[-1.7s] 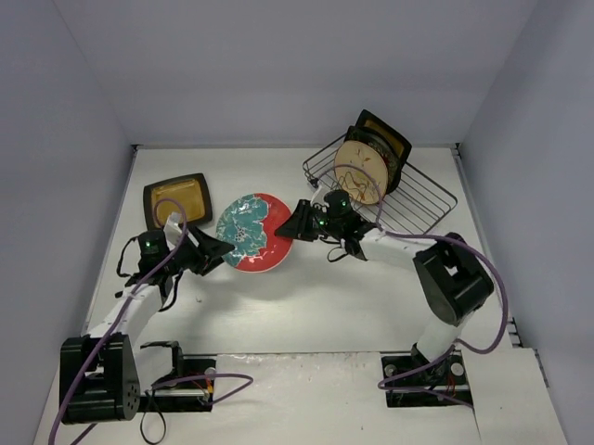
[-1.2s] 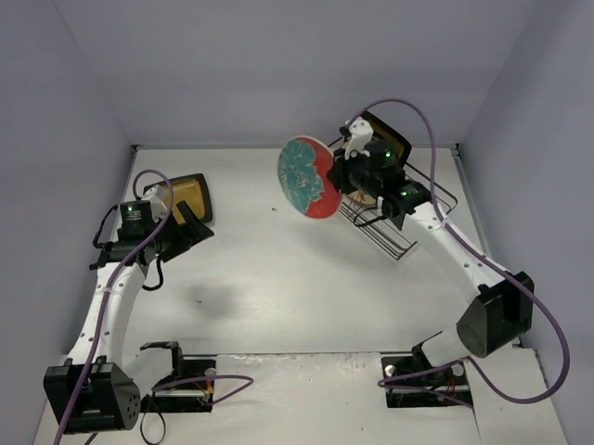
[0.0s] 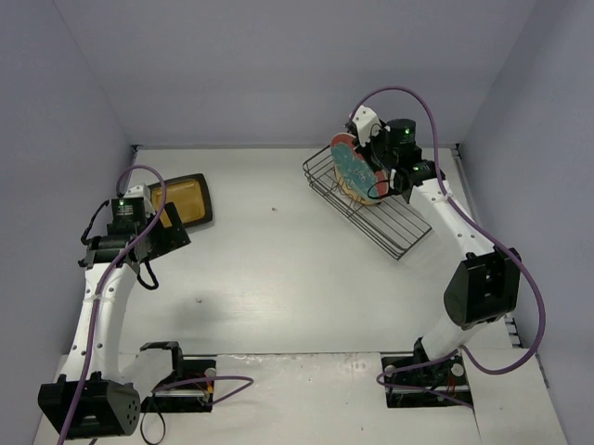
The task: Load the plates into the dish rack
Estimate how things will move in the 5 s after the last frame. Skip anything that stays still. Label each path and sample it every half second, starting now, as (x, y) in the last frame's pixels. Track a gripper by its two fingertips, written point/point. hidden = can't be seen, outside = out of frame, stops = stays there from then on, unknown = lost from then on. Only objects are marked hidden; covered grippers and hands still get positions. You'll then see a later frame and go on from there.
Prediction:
square yellow plate with black rim: (178, 203) (178, 203) (178, 203) (178, 203) (178, 203) (178, 203) (180, 202) (203, 206) (239, 226) (252, 237) (260, 232)
left gripper: (170, 203)/(189, 241) (170, 204)/(190, 241) (171, 205)/(191, 242) (173, 207)/(192, 244) (164, 205)/(186, 238) (136, 192)/(164, 219) (136, 193)/(157, 214) (181, 220)/(179, 225) (217, 236)/(211, 243) (231, 245)/(222, 256) (237, 244)/(232, 250)
right gripper: (356, 149)/(362, 152) (355, 148)/(361, 152) (354, 151)/(359, 154) (353, 163)/(361, 161) (360, 171)/(371, 157) (365, 175)/(372, 163) (349, 190)/(361, 209) (341, 191)/(356, 210) (326, 200)/(342, 219) (314, 211)/(331, 229) (308, 222)/(326, 239)

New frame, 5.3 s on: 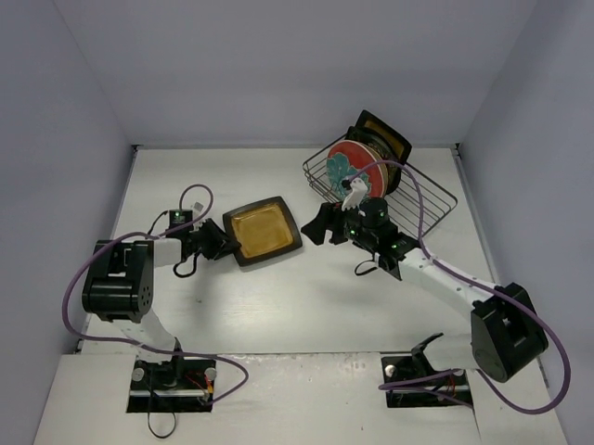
square yellow plate with black rim: (262, 231) (263, 239) (266, 239) (267, 233) (267, 225) (269, 205) (314, 167) (343, 158) (350, 162) (351, 169) (349, 179)
left gripper: (240, 245)/(236, 250) (239, 248)/(235, 252) (242, 245)/(238, 250) (241, 241)/(237, 246) (240, 237)/(236, 241) (230, 221)/(227, 231) (182, 188)/(199, 226) (175, 192)/(191, 234) (176, 194)/(191, 237) stops
right gripper: (302, 230)/(318, 244) (295, 241)/(306, 249) (288, 243)/(303, 249) (285, 239)/(298, 244) (283, 233)/(292, 237) (287, 210)/(294, 214) (332, 167)/(338, 171) (348, 153)/(354, 154) (347, 153)/(353, 155) (347, 159)/(352, 161) (345, 167)/(353, 167)

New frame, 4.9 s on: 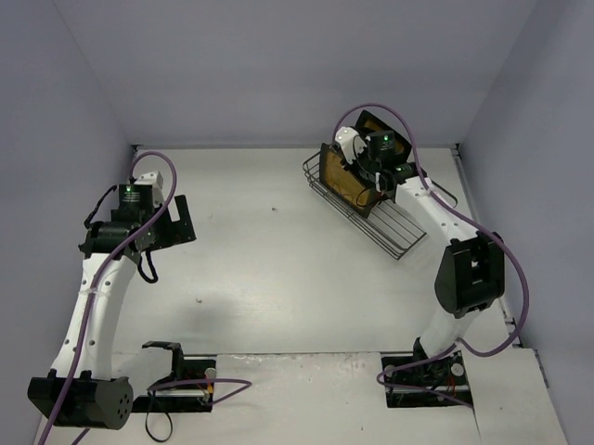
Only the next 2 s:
left gripper: (180, 196)/(194, 238) (180, 197)/(194, 240) (176, 194)/(192, 239) (174, 197)/(190, 243) (157, 211)/(176, 258)
right gripper: (344, 167)/(350, 168) (345, 168)/(360, 164) (365, 172)/(375, 154) (404, 191)/(414, 160) (429, 229)/(437, 195)

